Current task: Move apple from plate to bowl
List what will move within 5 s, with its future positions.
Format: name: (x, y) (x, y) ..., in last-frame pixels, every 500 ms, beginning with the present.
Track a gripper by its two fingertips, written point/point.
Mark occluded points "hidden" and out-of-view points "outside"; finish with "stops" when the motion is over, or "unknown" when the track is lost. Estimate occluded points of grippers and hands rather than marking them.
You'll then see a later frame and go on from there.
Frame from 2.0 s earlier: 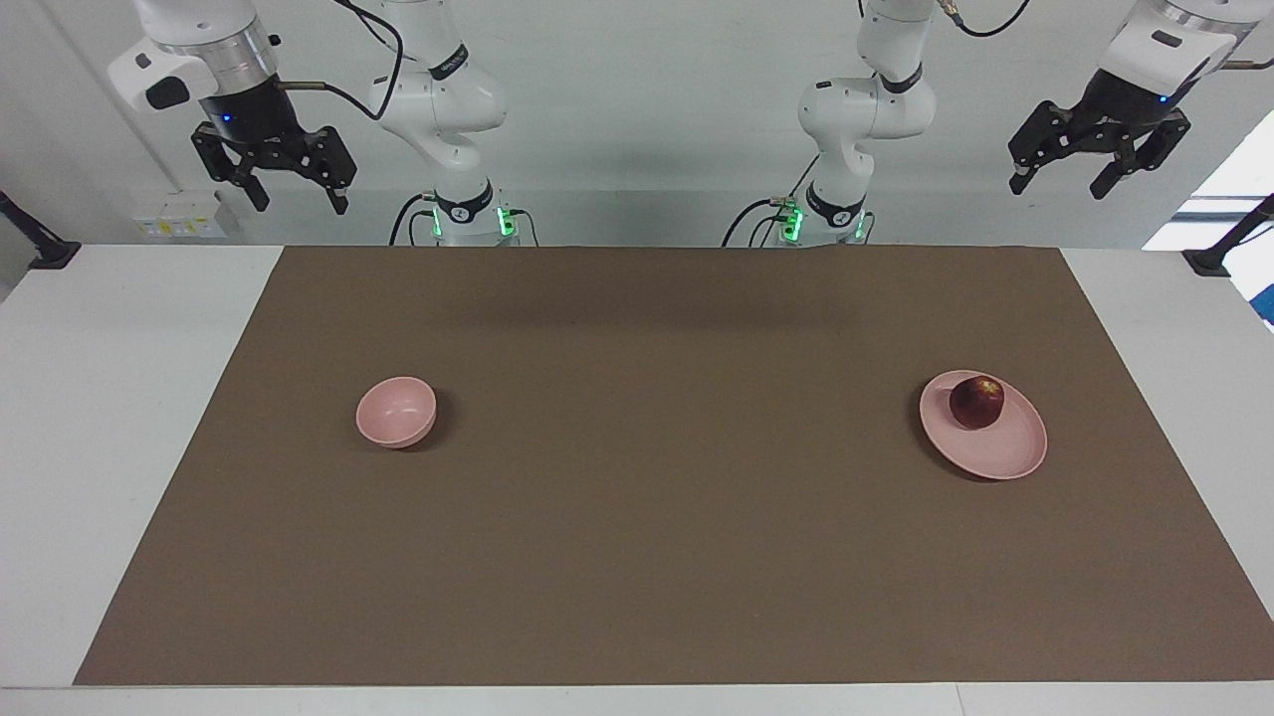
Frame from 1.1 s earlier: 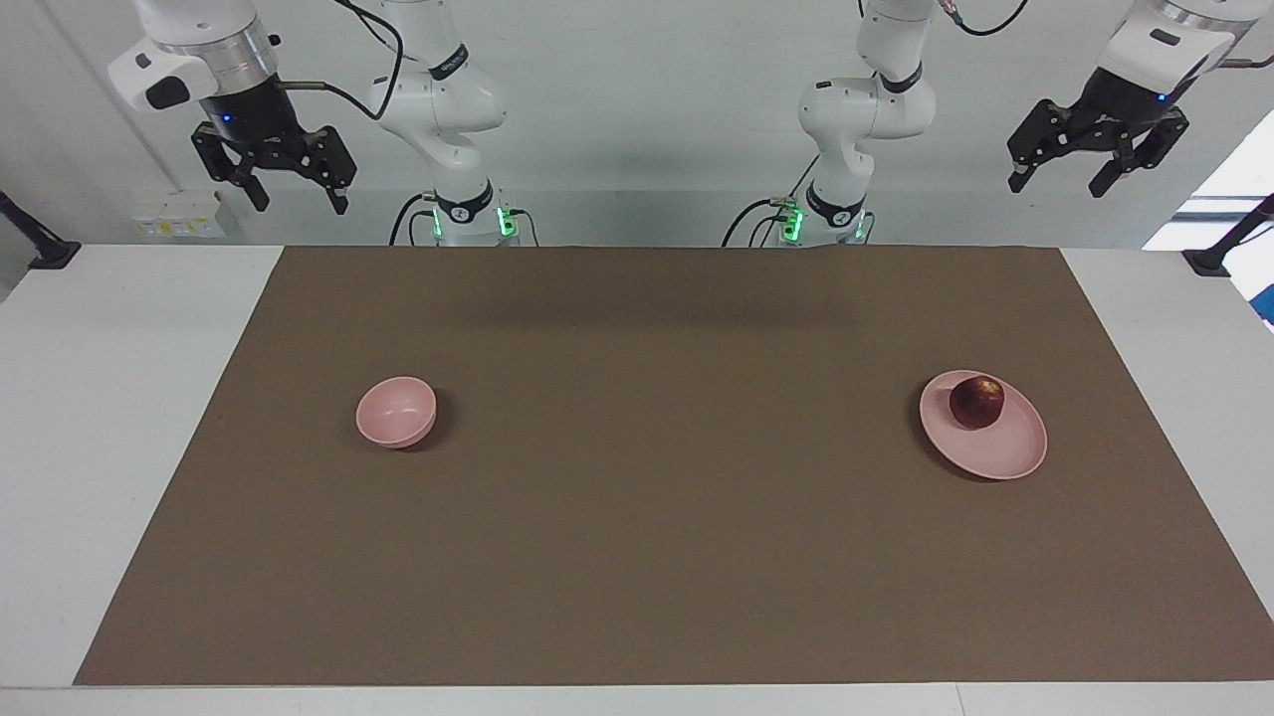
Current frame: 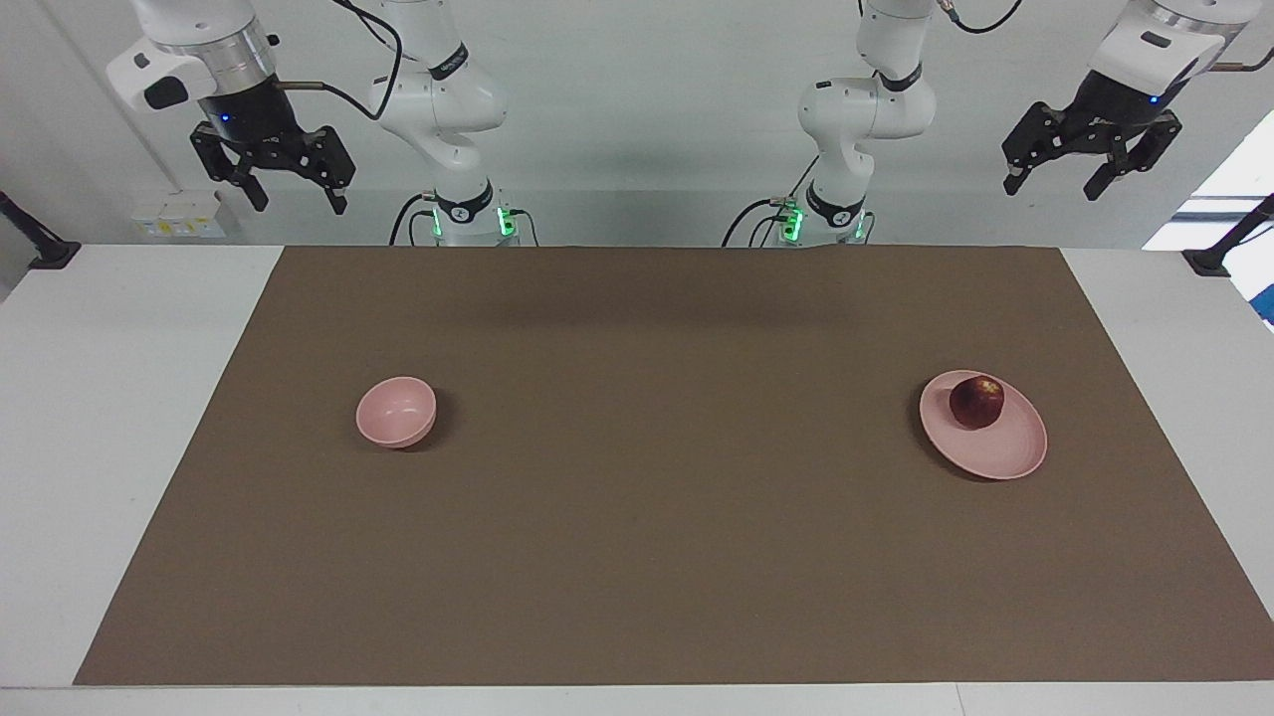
dark red apple: (975, 402) (975, 402) (975, 402) (975, 402) (975, 402) (975, 402) (975, 402) (972, 400) (907, 369) (807, 348) (733, 323)
robot's left gripper: (1014, 189)/(1089, 192) (1016, 199)/(1091, 202) (1011, 250)/(1080, 253) (996, 321)/(1058, 321) (983, 363)/(1040, 363) (967, 392)/(1023, 392) (967, 400)/(1009, 400) (966, 401)/(1001, 402) (898, 360)/(935, 364) (806, 342)/(838, 351) (730, 312)/(759, 324)
robot's right gripper: (265, 205)/(339, 208) (264, 205)/(338, 208) (264, 205)/(338, 208) (264, 205)/(337, 208) (264, 204)/(338, 208) (264, 204)/(337, 207) (264, 204)/(337, 207) (264, 204)/(337, 207) (275, 205)/(346, 208) (373, 210)/(426, 219) (460, 247)/(491, 271)

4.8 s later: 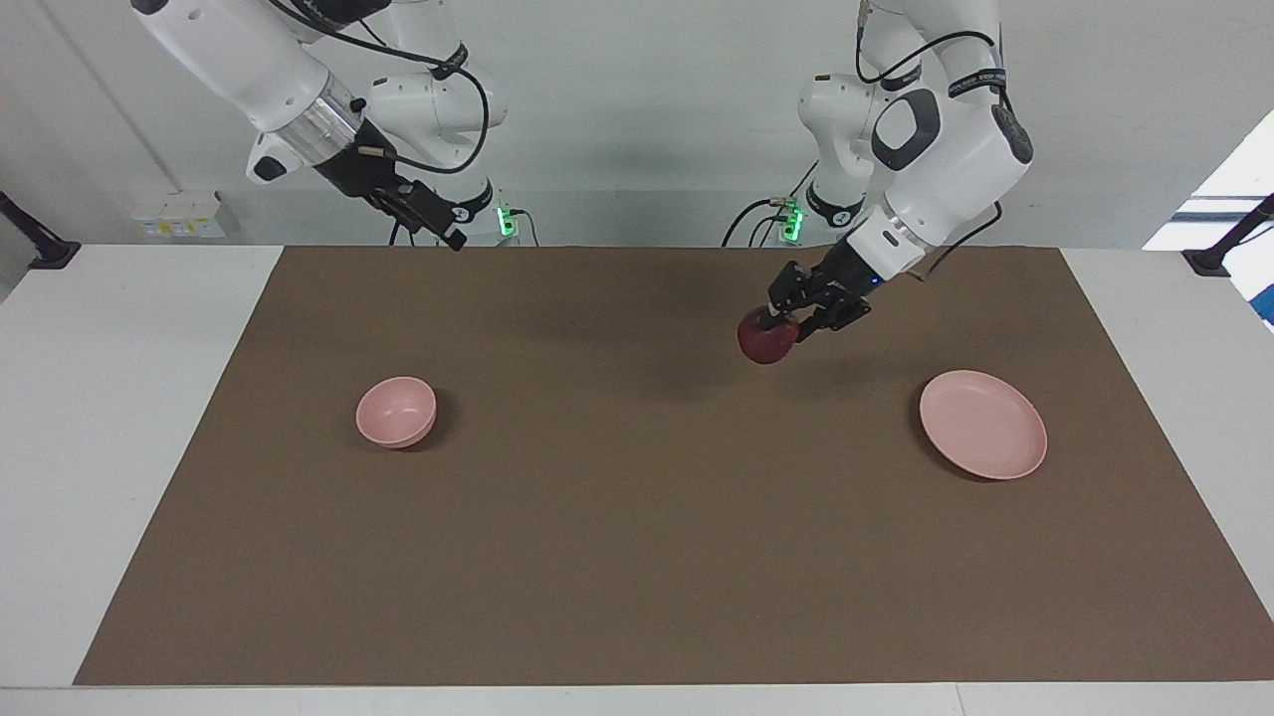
dark red apple: (764, 336) (688, 304) (643, 298) (631, 294) (630, 293) (627, 292) (625, 291) (593, 300) (540, 316) (459, 351) (411, 387)
robot's left gripper: (762, 325)/(791, 337) (687, 293)/(715, 306) (644, 284)/(672, 299) (626, 279)/(654, 294) (624, 278)/(653, 293) (621, 276)/(650, 292) (620, 276)/(648, 291) (618, 266)/(663, 291) (661, 279)/(710, 296) (784, 322)/(844, 328) (875, 287)/(945, 291)
robot's right gripper: (425, 230)/(464, 247) (509, 270)/(531, 303) (556, 281)/(573, 322) (599, 276)/(619, 316) (605, 273)/(625, 313) (613, 270)/(632, 309) (614, 275)/(631, 306) (592, 282)/(610, 312) (520, 309)/(547, 330) (435, 349)/(477, 356) (379, 397)/(426, 395)

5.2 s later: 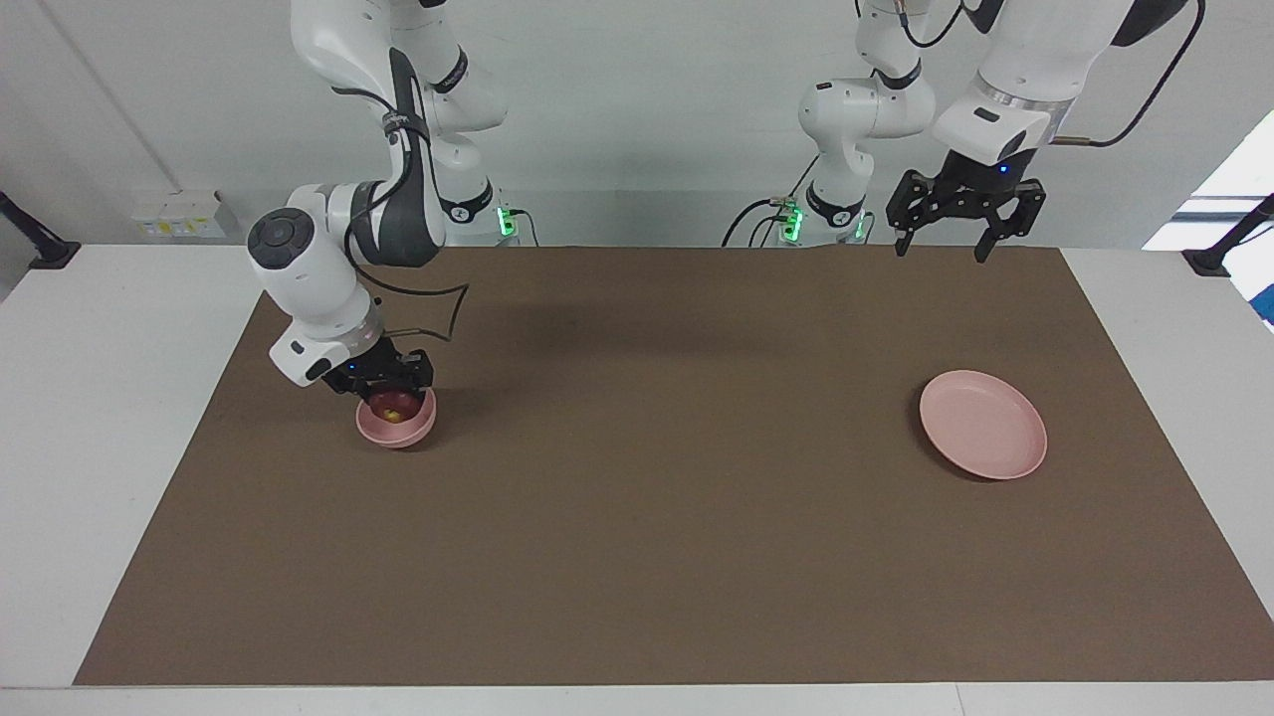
robot's left gripper: (903, 252)/(977, 257) (938, 219)/(1013, 225) (959, 206)/(1033, 213) (968, 205)/(1044, 213) (973, 201)/(1048, 208) (977, 200)/(1052, 207) stops
robot's right gripper: (374, 400)/(420, 396) (370, 406)/(416, 402) (372, 410)/(418, 406) (373, 414)/(418, 410) (369, 415)/(416, 412) (362, 414)/(418, 411) (331, 385)/(394, 382) (283, 292)/(353, 291) (236, 214)/(311, 215) (251, 218)/(324, 218) (246, 217)/(321, 220)

